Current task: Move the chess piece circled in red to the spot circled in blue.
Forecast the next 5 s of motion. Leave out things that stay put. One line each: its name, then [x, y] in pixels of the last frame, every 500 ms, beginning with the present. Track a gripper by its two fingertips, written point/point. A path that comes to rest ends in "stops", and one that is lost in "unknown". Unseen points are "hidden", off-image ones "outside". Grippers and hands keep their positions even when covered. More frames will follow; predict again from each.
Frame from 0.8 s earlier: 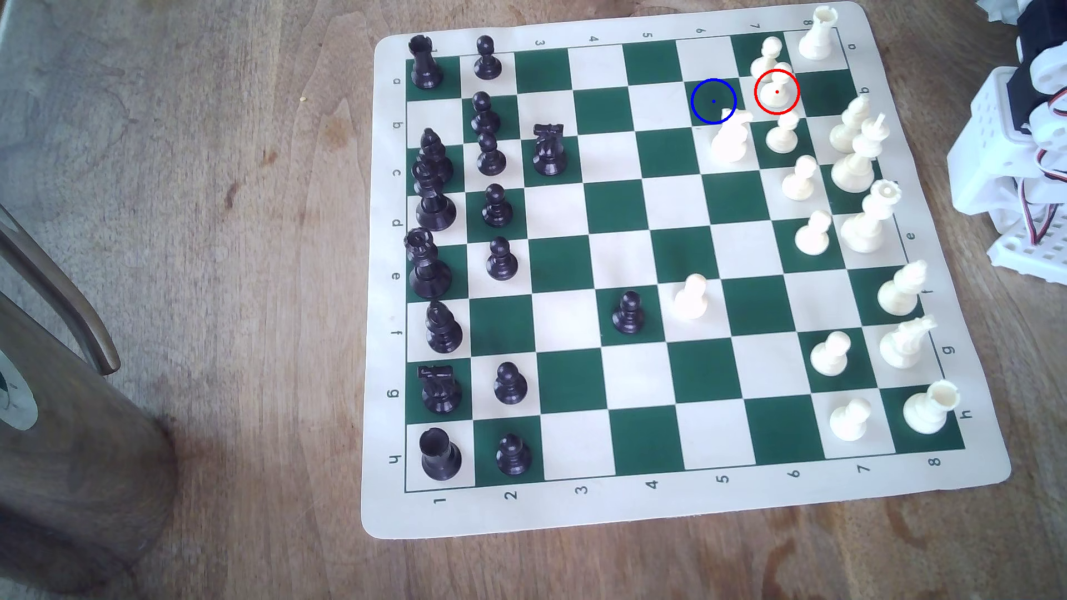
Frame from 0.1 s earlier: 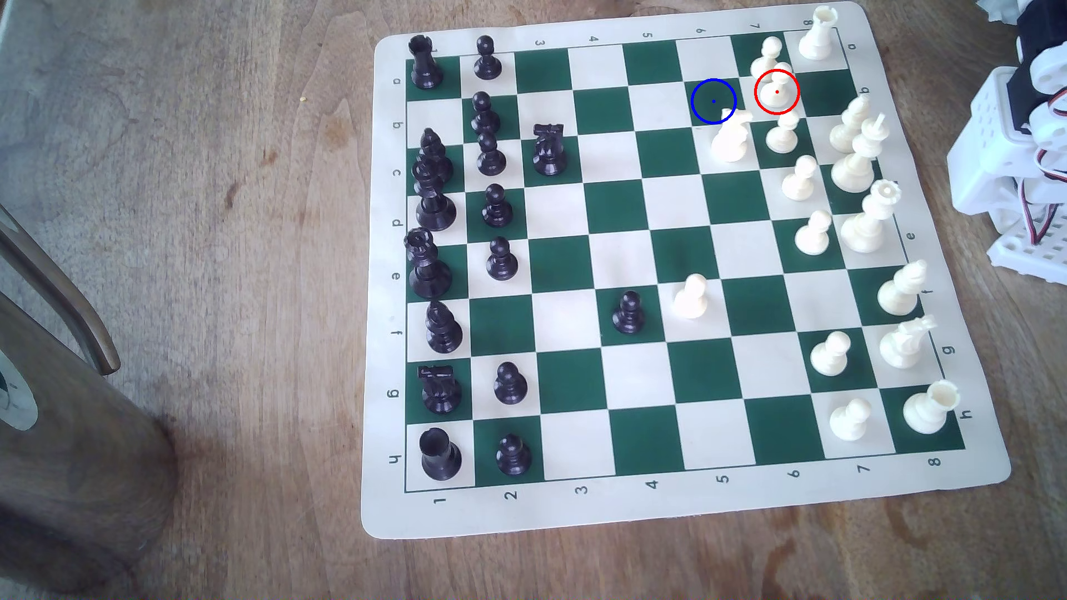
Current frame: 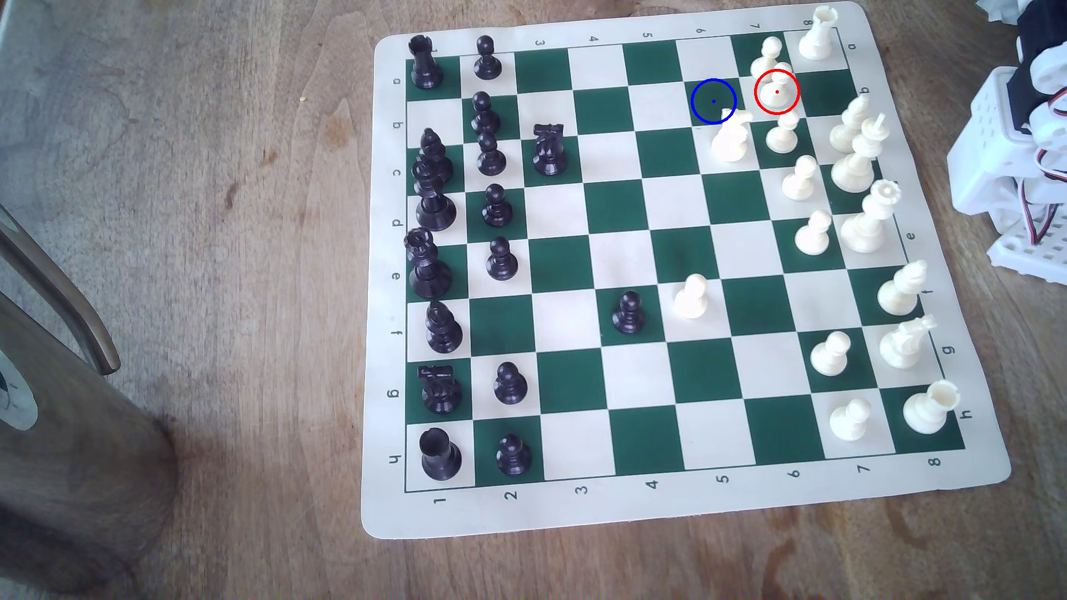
white pawn: [775, 90] [775, 90] [775, 90] [775, 90] [775, 90] [775, 90] [775, 90] [795, 89] [744, 50] [717, 85] [714, 97]
gripper: outside outside outside [808, 65]/[820, 49] [770, 89]/[782, 74] [764, 89]/[776, 74] [764, 100]/[773, 88] [775, 103]/[779, 97] [741, 32]/[746, 26] [707, 108]/[711, 101] [707, 108]/[711, 102]

